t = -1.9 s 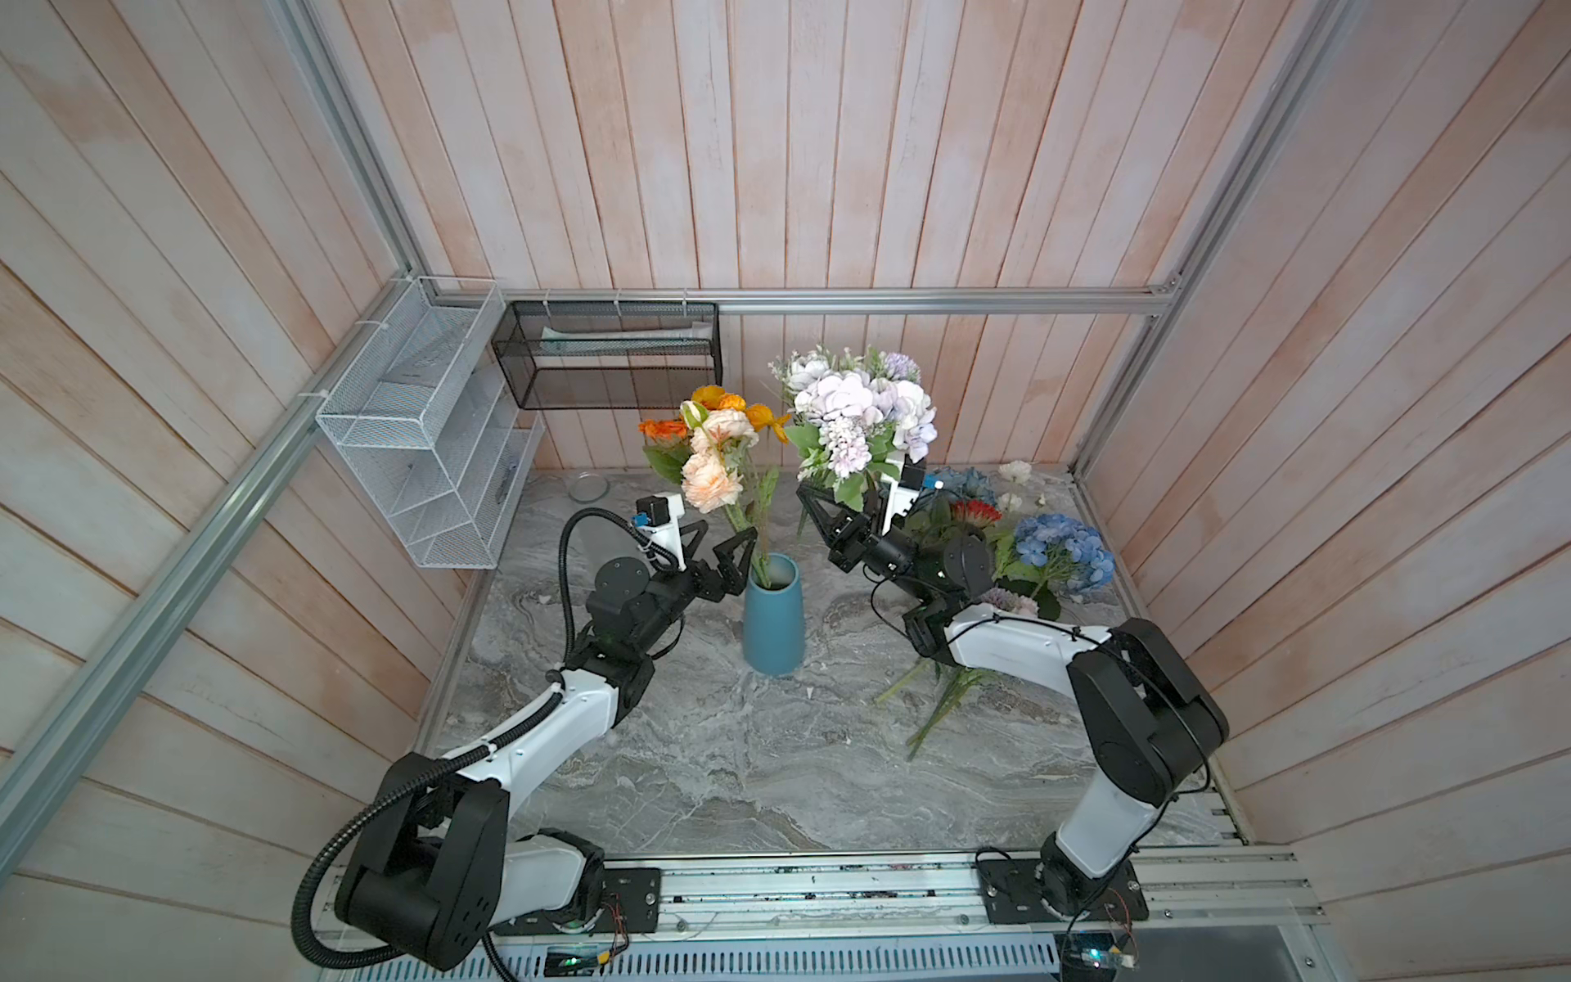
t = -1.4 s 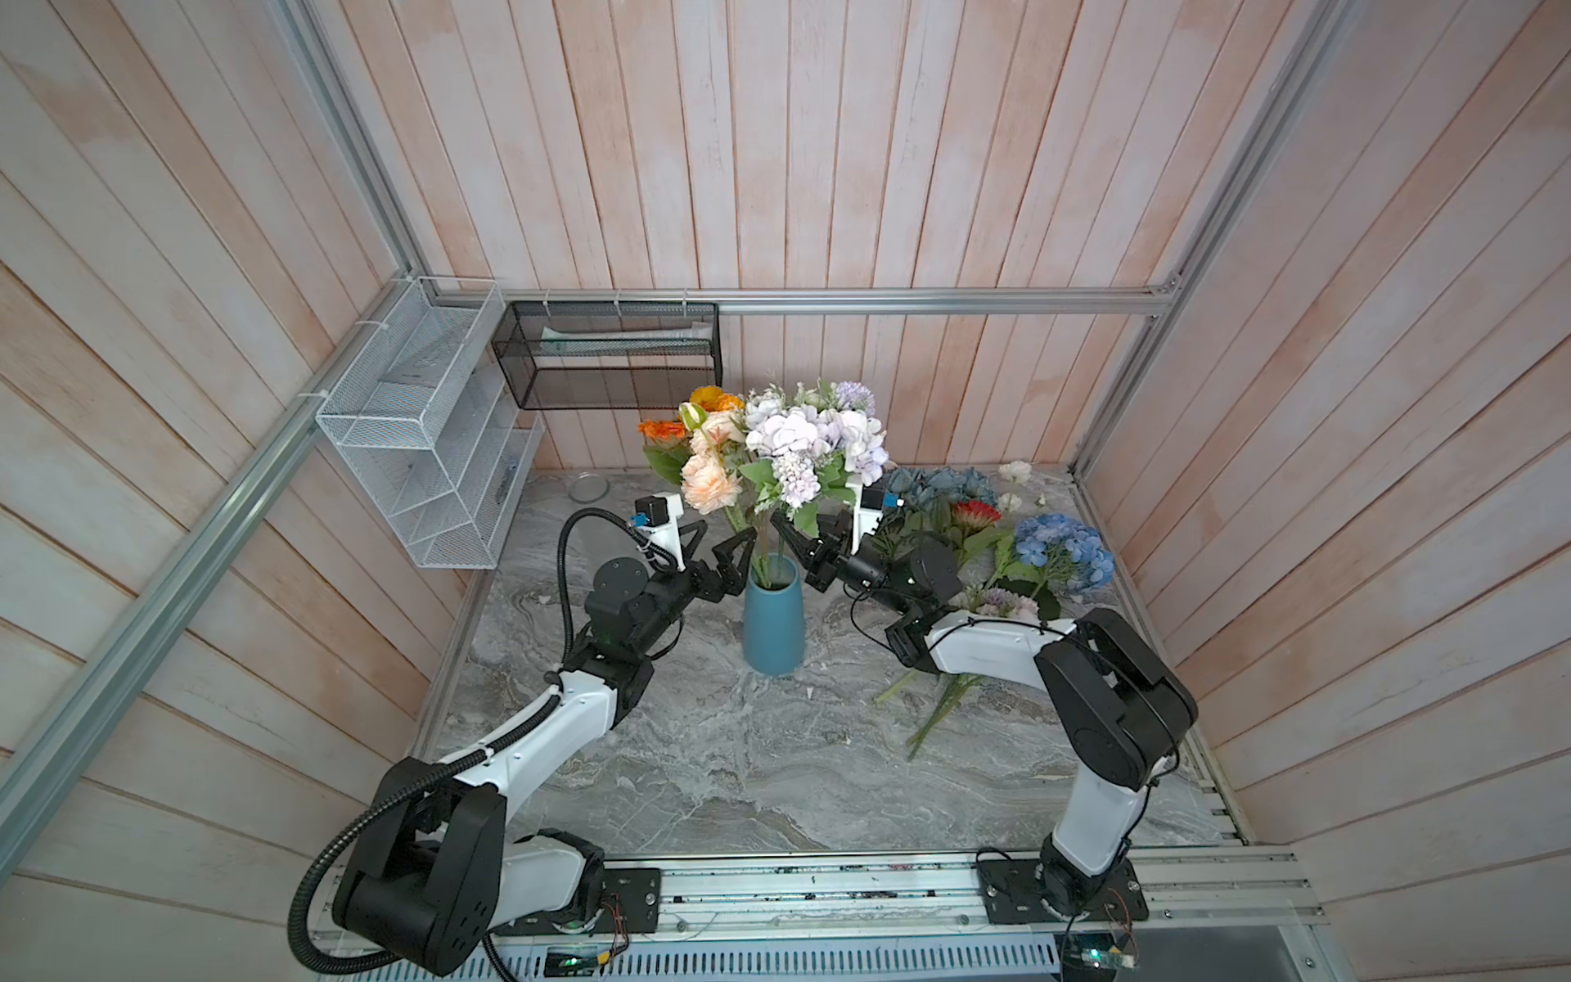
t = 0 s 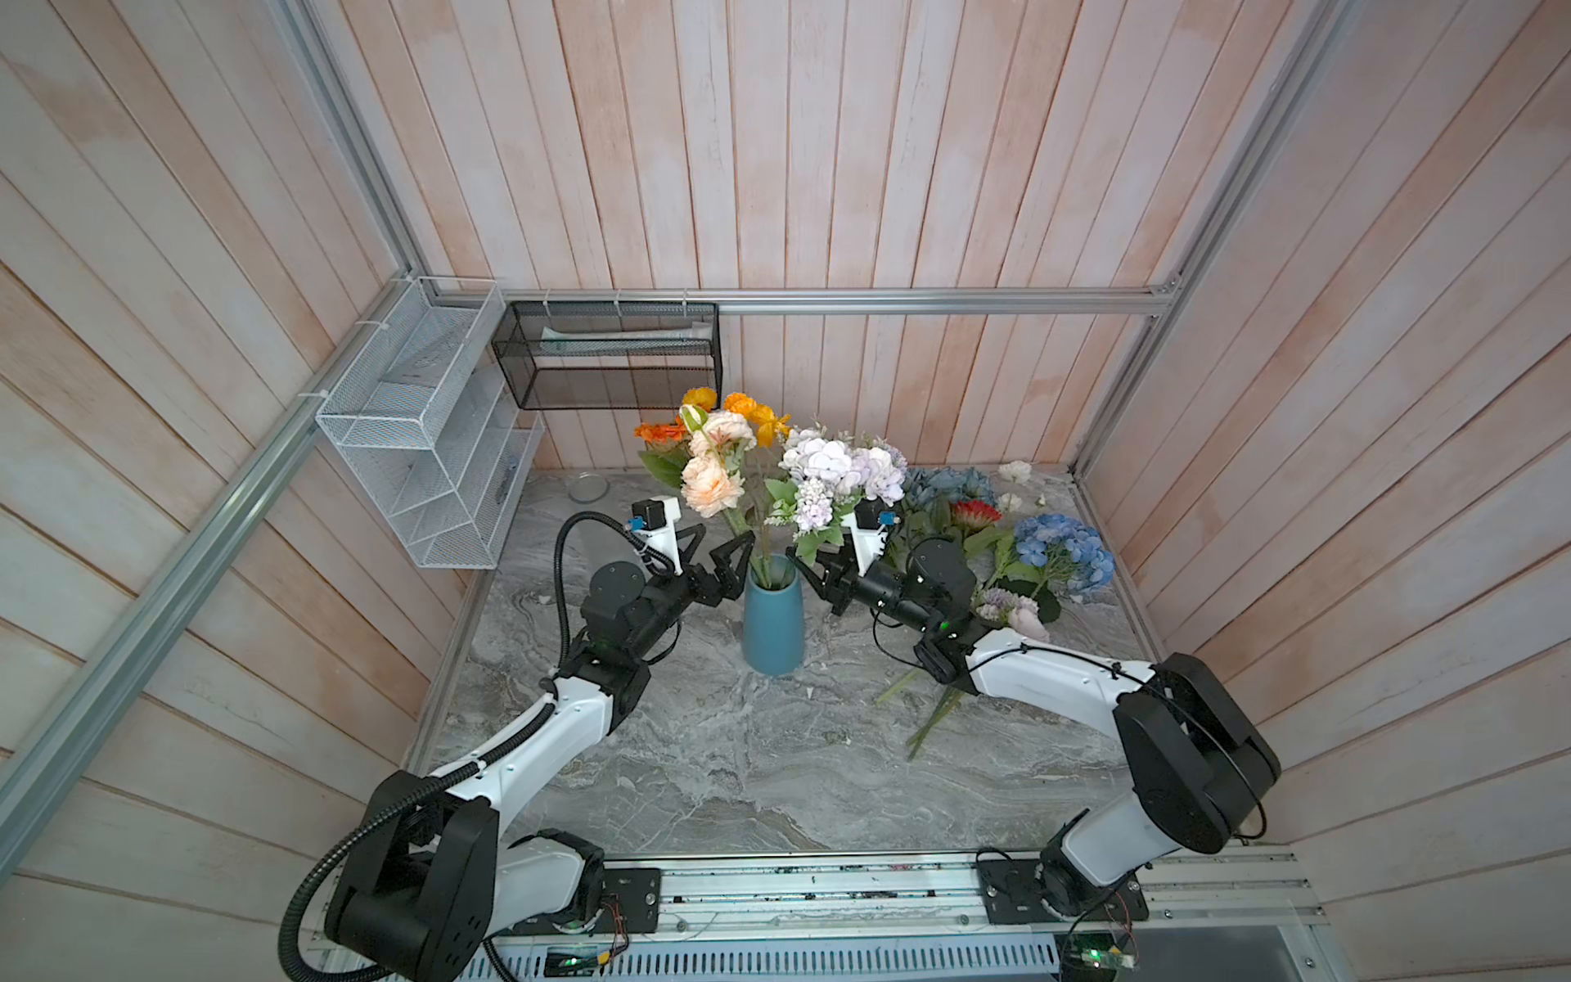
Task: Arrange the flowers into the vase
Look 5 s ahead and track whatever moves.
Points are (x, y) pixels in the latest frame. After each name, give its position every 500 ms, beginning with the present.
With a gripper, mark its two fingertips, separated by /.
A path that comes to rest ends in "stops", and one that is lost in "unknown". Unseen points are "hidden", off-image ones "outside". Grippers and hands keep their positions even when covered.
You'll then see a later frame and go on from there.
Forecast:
lilac and white flower bouquet: (832, 486) (803, 518) (797, 533) (794, 544) (789, 552) stops
robot's left gripper: (705, 527)/(752, 536) (704, 530)/(752, 538) (699, 543)/(748, 550) (693, 585)/(741, 589) (710, 601)/(760, 614) (677, 595)/(733, 597) (656, 589)/(710, 578) (664, 589)/(716, 580) stops
robot's right gripper: (787, 550)/(796, 540) (778, 566)/(779, 565) (771, 581)/(781, 565) (777, 601)/(794, 573) (790, 612)/(805, 576) (764, 637)/(775, 598) (847, 609)/(870, 581) (919, 557)/(938, 560) (918, 560)/(934, 565) (957, 568)/(971, 574) (952, 558)/(959, 561)

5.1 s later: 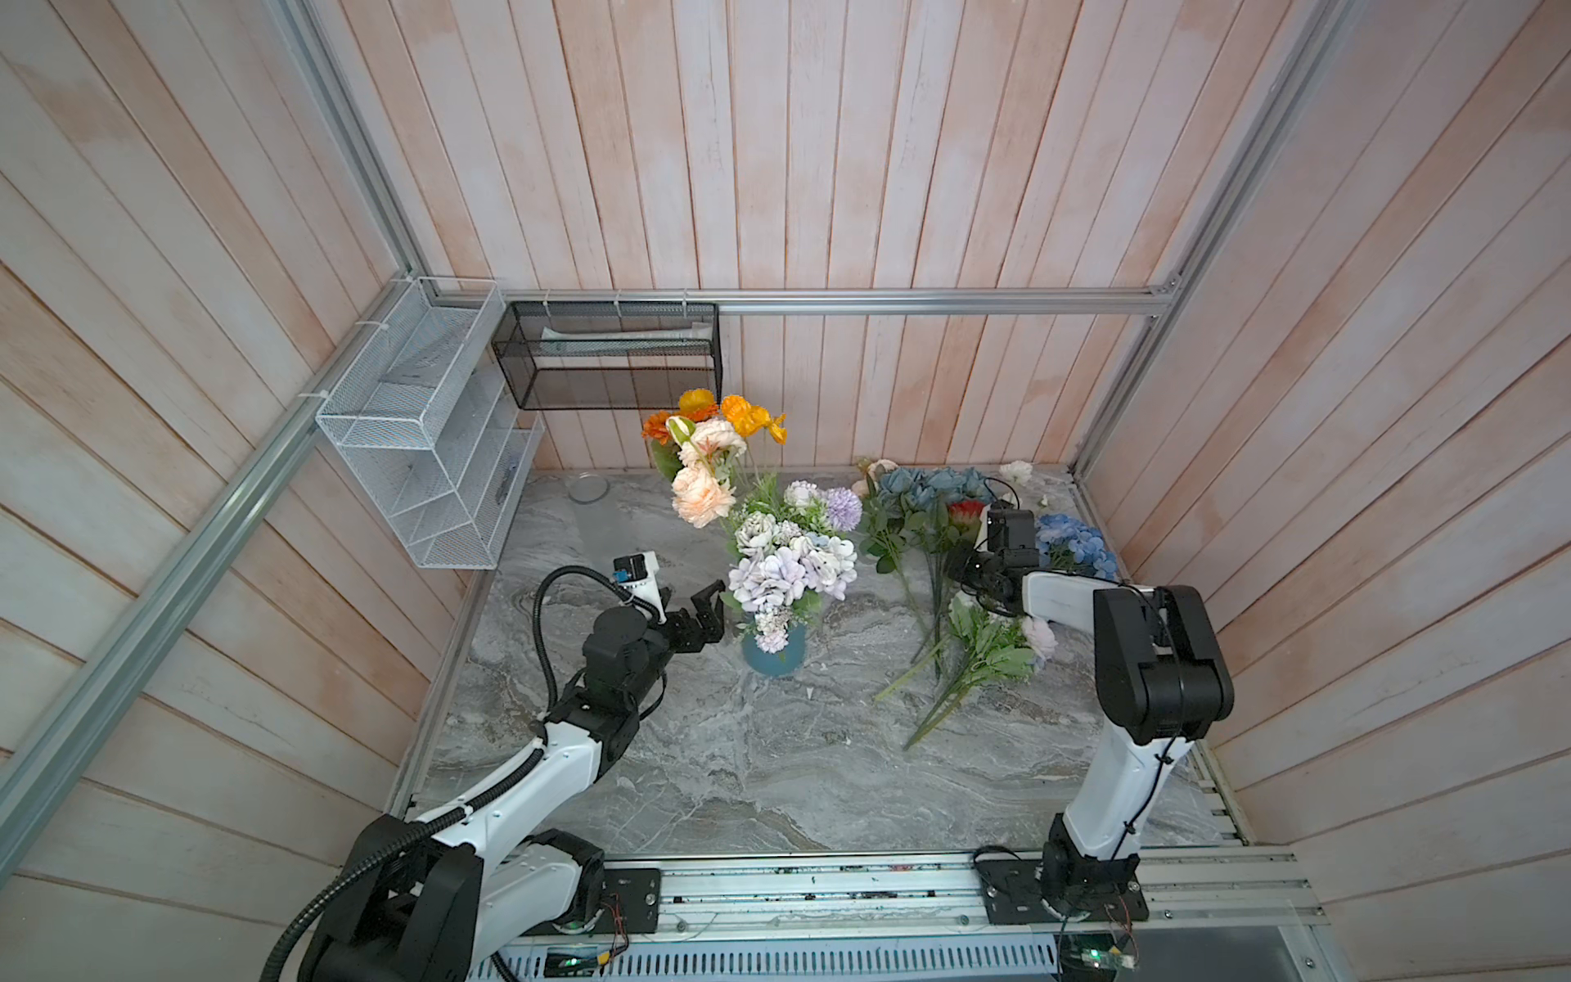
red flower with leafy stem: (967, 535) (972, 508) (994, 462) (876, 463) (850, 468) (869, 470) (887, 469) (894, 456) (896, 450) (879, 454) (854, 465)
orange poppy stems: (717, 442) (717, 442) (717, 442) (717, 442) (718, 442) (720, 443) (726, 444) (753, 444) stops
robot's left gripper: (670, 590)/(722, 585) (679, 595)/(730, 597) (730, 622)/(782, 647) (743, 629)/(800, 654) (717, 584)/(776, 594) (683, 576)/(742, 581) (671, 569)/(729, 569) (671, 558)/(728, 558) (664, 558)/(722, 556) stops
robot's right gripper: (951, 558)/(955, 560) (964, 529)/(965, 529) (971, 475)/(972, 475) (853, 482)/(854, 482) (828, 502)/(829, 501) (819, 515)/(820, 514) (893, 466)/(894, 466) (885, 446)/(886, 446) (885, 443)/(885, 442) (863, 446)/(863, 445) (835, 469)/(836, 469)

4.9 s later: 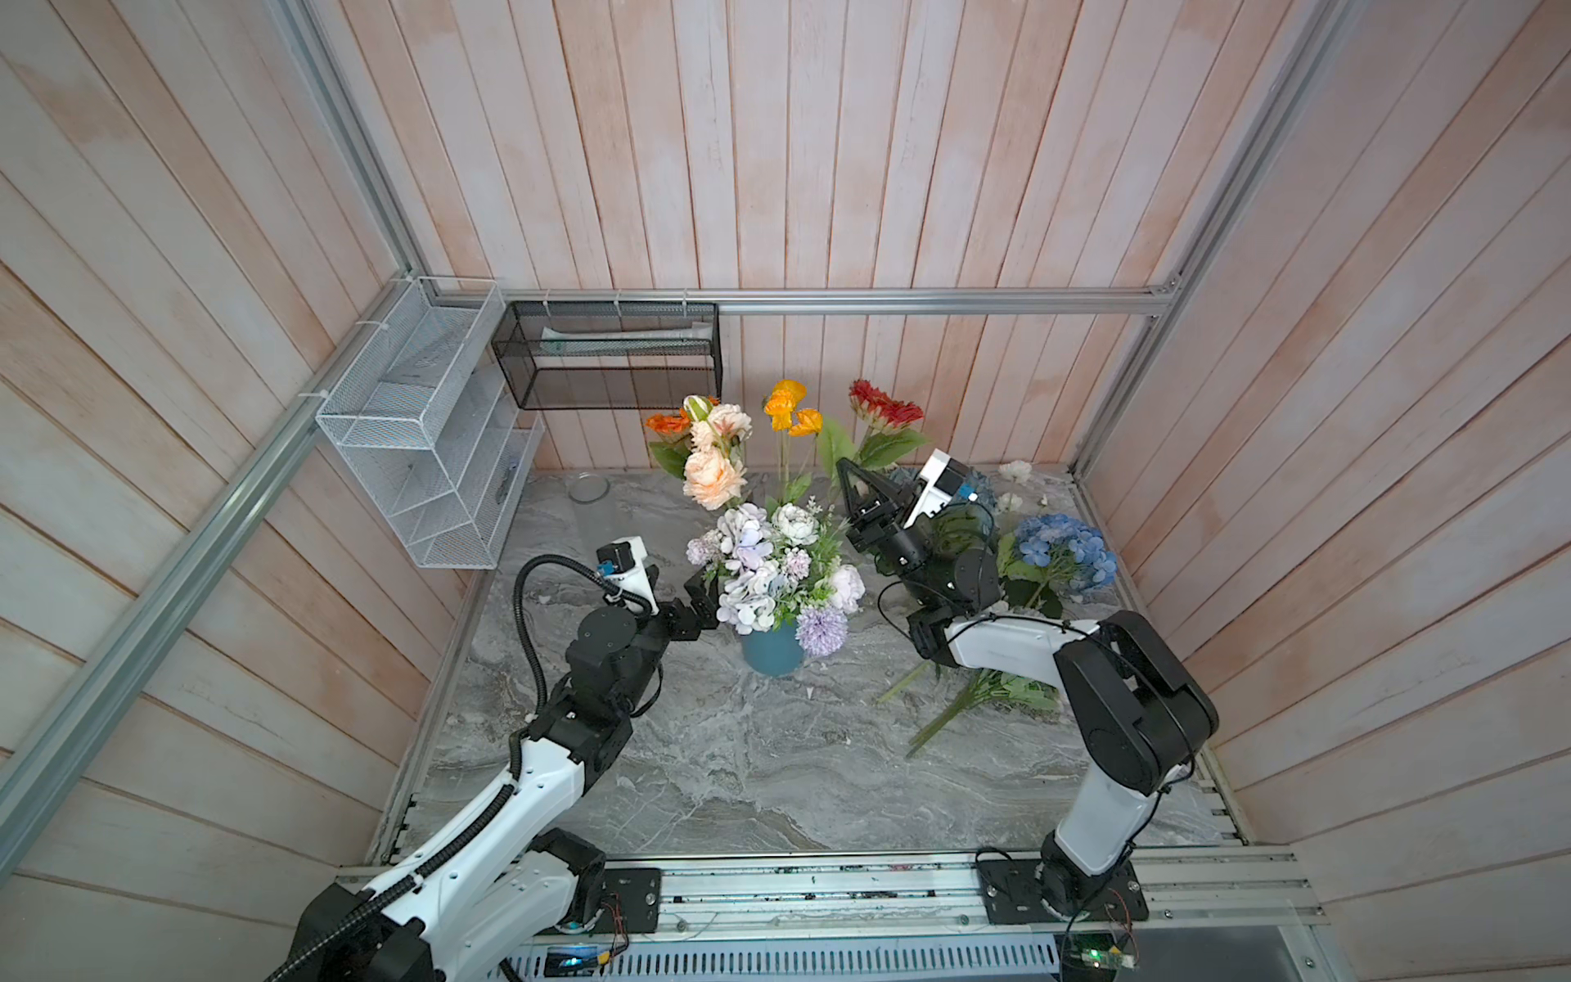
red flower with leafy stem: (859, 462) (835, 481) (859, 484) (857, 494) (838, 511) (820, 522) (819, 519) (813, 515) (803, 509) stops
robot's left gripper: (657, 568)/(715, 564) (657, 568)/(715, 564) (651, 576)/(711, 573) (657, 592)/(715, 594) (673, 630)/(731, 635) (670, 629)/(728, 632) (672, 625)/(731, 628) (673, 620)/(732, 624) (673, 616)/(731, 620) (646, 594)/(704, 587) (634, 608)/(691, 596)
robot's right gripper: (840, 461)/(841, 460) (824, 492)/(825, 491) (847, 487)/(854, 477) (843, 490)/(844, 489) (807, 514)/(808, 512) (795, 537)/(805, 525) (835, 532)/(846, 517) (817, 518)/(825, 508) (808, 524)/(811, 519) (868, 526)/(881, 520) (931, 614)/(953, 622)

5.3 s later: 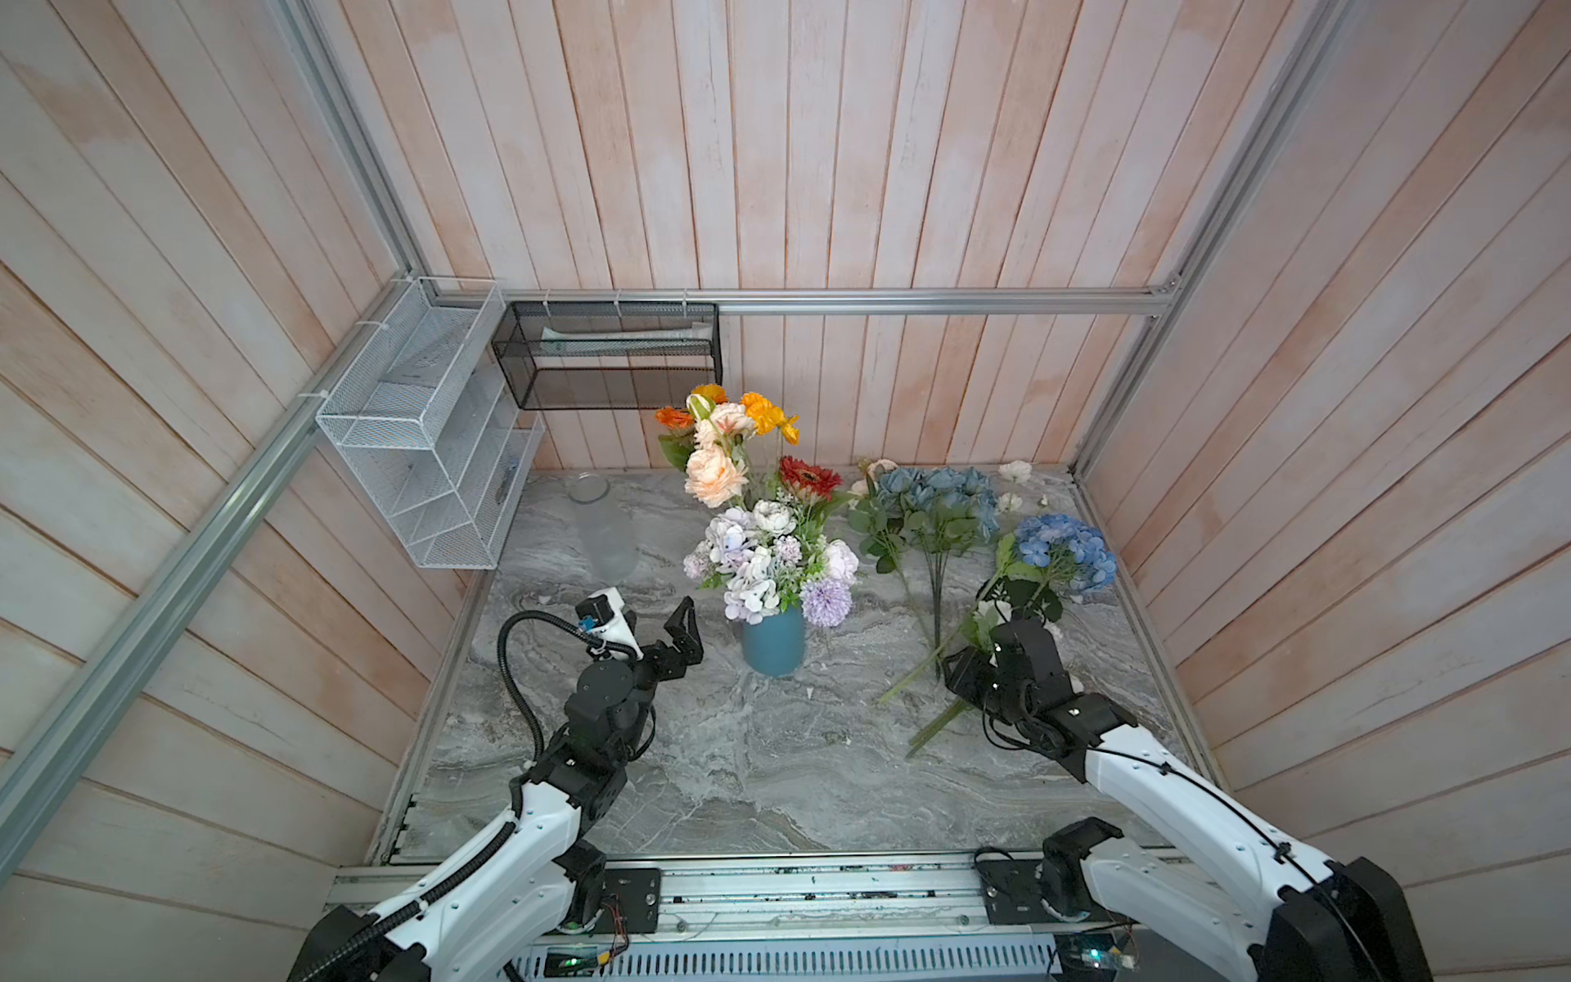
purple and white leafy bouquet: (999, 670) (999, 670) (999, 670) (1003, 668) (1006, 650) (1002, 573) (993, 497) (970, 484) (948, 483) (946, 471) (934, 477)
robot's left gripper: (634, 613)/(689, 601) (633, 614)/(687, 600) (638, 615)/(691, 601) (634, 617)/(688, 604) (634, 619)/(688, 606) (644, 621)/(698, 612) (687, 650)/(740, 657) (751, 636)/(812, 651) (737, 569)/(802, 571) (723, 547)/(788, 549) (732, 545)/(795, 549)
robot's right gripper: (947, 661)/(968, 675) (948, 685)/(967, 702) (951, 691)/(971, 708) (947, 701)/(963, 718) (960, 692)/(962, 693) (971, 599)/(973, 600) (946, 547)/(948, 548) (919, 536)/(921, 536) (899, 534)/(900, 534) (888, 526)/(889, 526) (878, 529)/(878, 529)

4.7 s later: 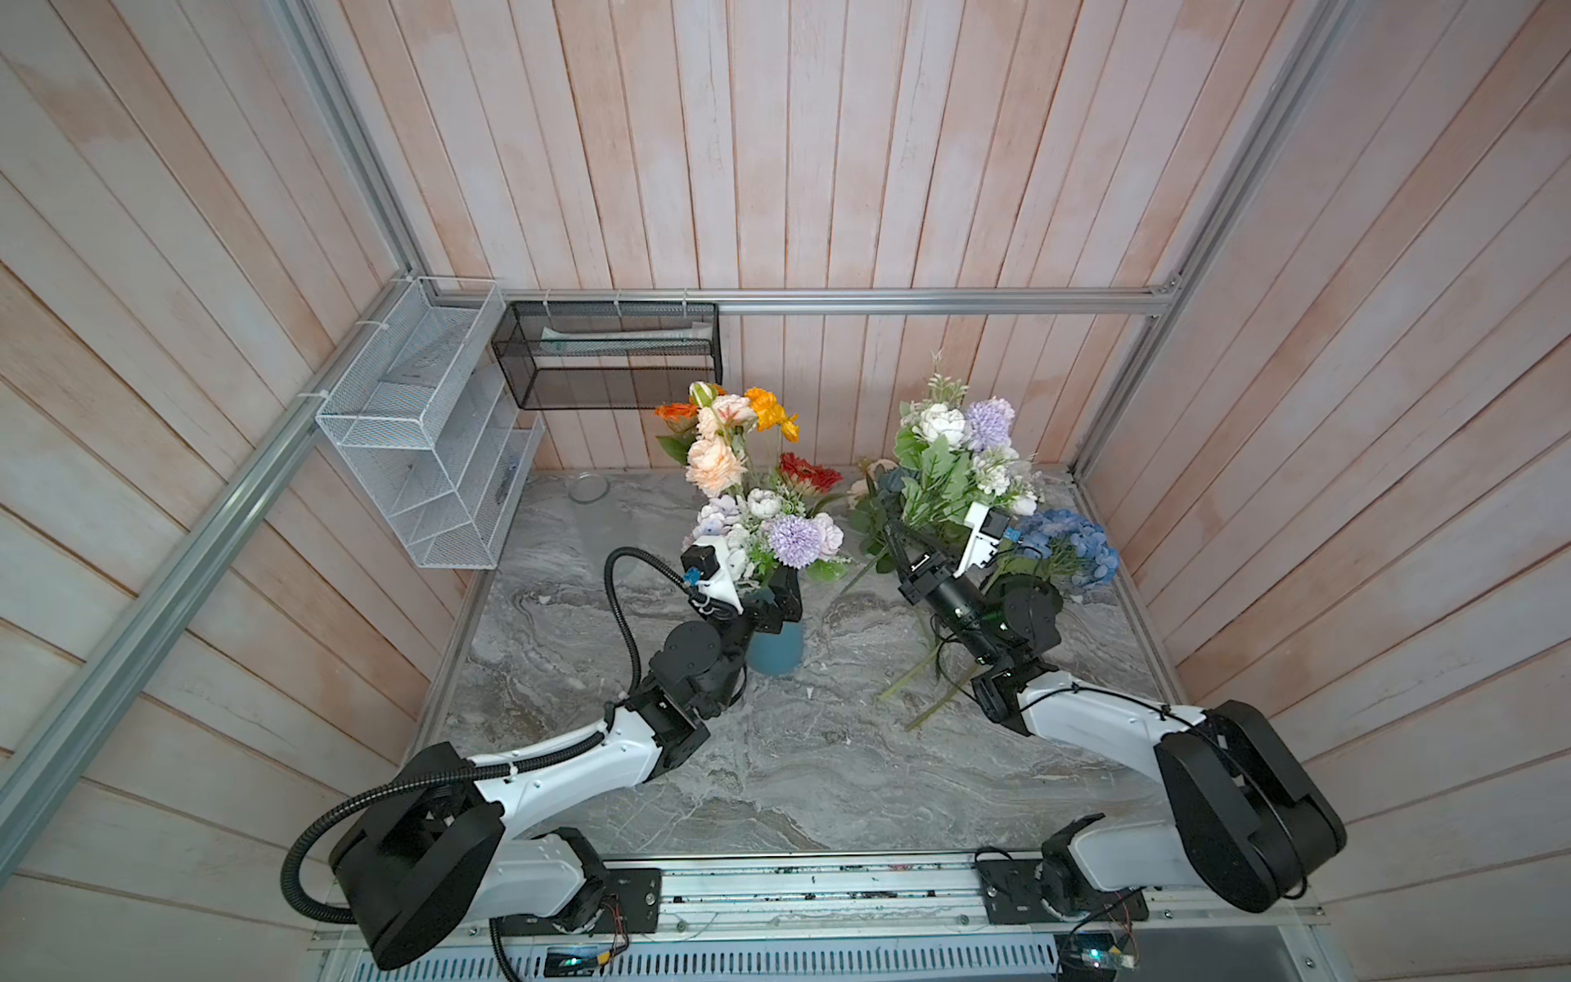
purple and white leafy bouquet: (945, 466) (928, 480) (919, 471) (909, 462) (885, 478) (868, 492) (850, 501) (840, 501) (829, 501) (833, 503) (864, 493)
orange poppy stems: (731, 437) (731, 437) (731, 437) (731, 437) (731, 437) (746, 434) (768, 430) stops
robot's left gripper: (729, 547)/(793, 550) (733, 546)/(795, 550) (733, 550)/(793, 553) (732, 553)/(792, 555) (732, 553)/(791, 555) (730, 558)/(789, 560) (706, 600)/(765, 608) (743, 618)/(799, 643) (753, 575)/(810, 598) stops
robot's right gripper: (888, 522)/(889, 522) (864, 536)/(865, 536) (855, 519)/(855, 518) (838, 516)/(838, 516) (820, 530)/(821, 529) (805, 548)/(806, 548) (794, 554)/(795, 553) (786, 557)/(787, 556) (785, 558)/(787, 557) (787, 559)/(789, 557) (801, 556)/(813, 541)

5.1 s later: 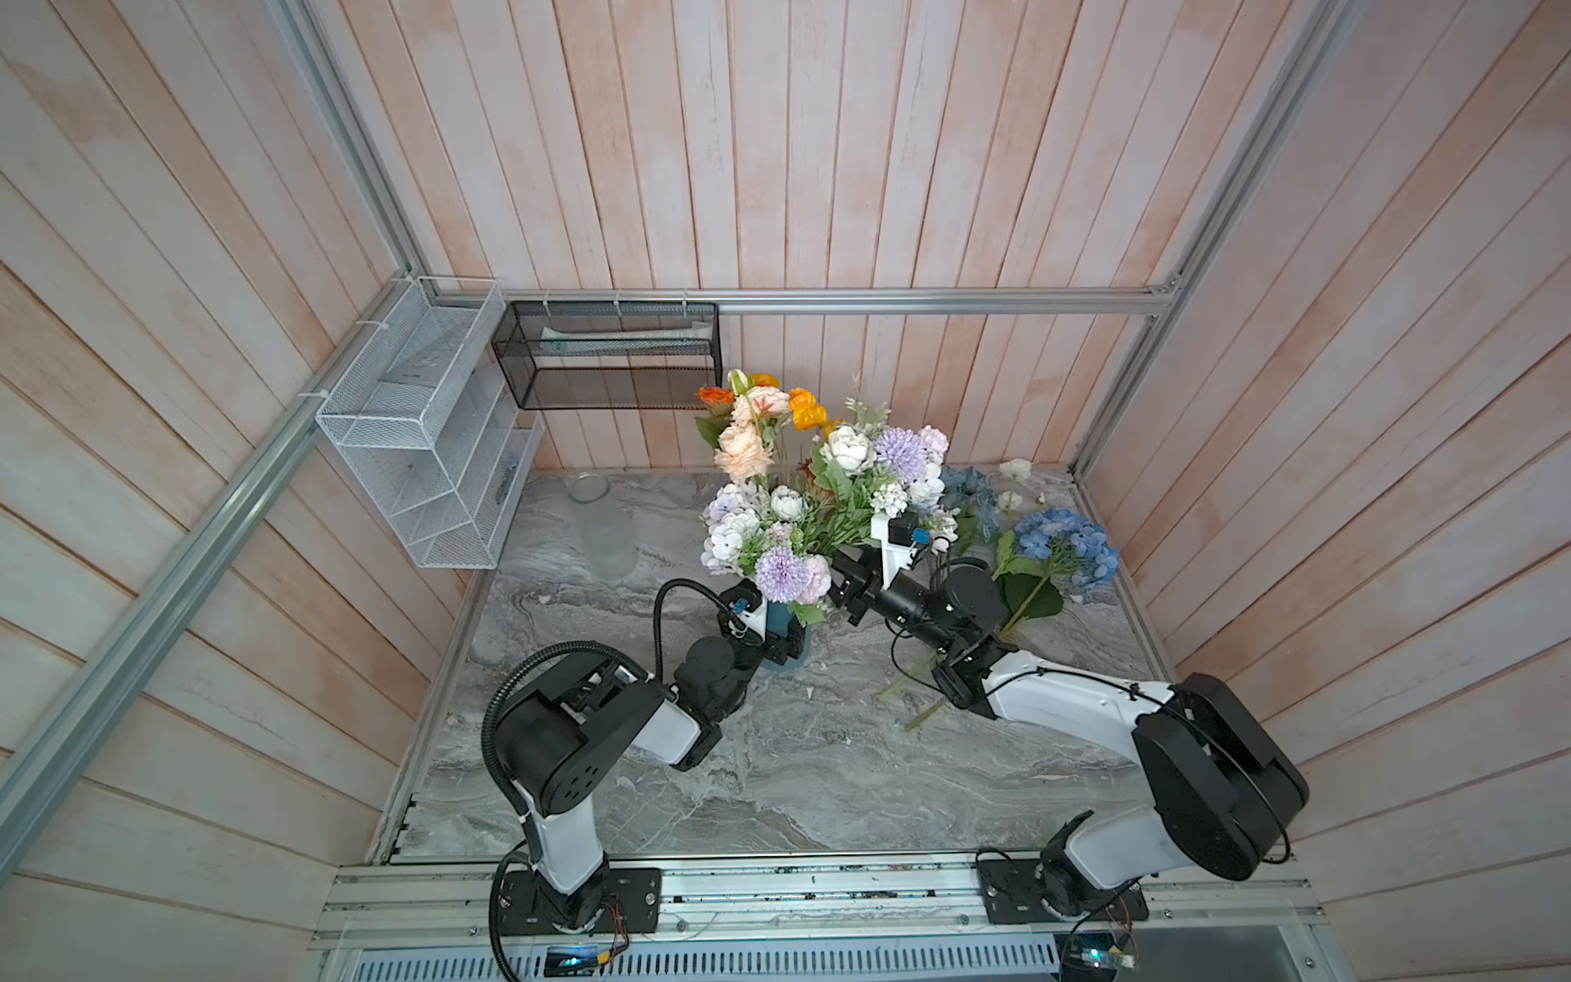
purple and white leafy bouquet: (871, 491) (852, 506) (833, 517) (844, 522) (843, 520) (836, 521) (819, 536) stops
robot's left gripper: (762, 576)/(810, 597) (762, 576)/(810, 597) (762, 576)/(810, 597) (763, 573)/(811, 594) (762, 573)/(811, 594) (762, 573)/(810, 594) (762, 573)/(810, 594) (761, 573)/(809, 594) (760, 573)/(809, 594) (751, 570)/(809, 595) (699, 610)/(759, 624)
robot's right gripper: (806, 553)/(818, 538) (809, 554)/(811, 552) (792, 574)/(799, 565) (837, 595)/(851, 577) (839, 568)/(851, 552) (822, 544)/(828, 536) (808, 552)/(808, 551) (801, 569)/(810, 557) (828, 612)/(848, 588) (852, 631)/(888, 599) (805, 636)/(837, 598)

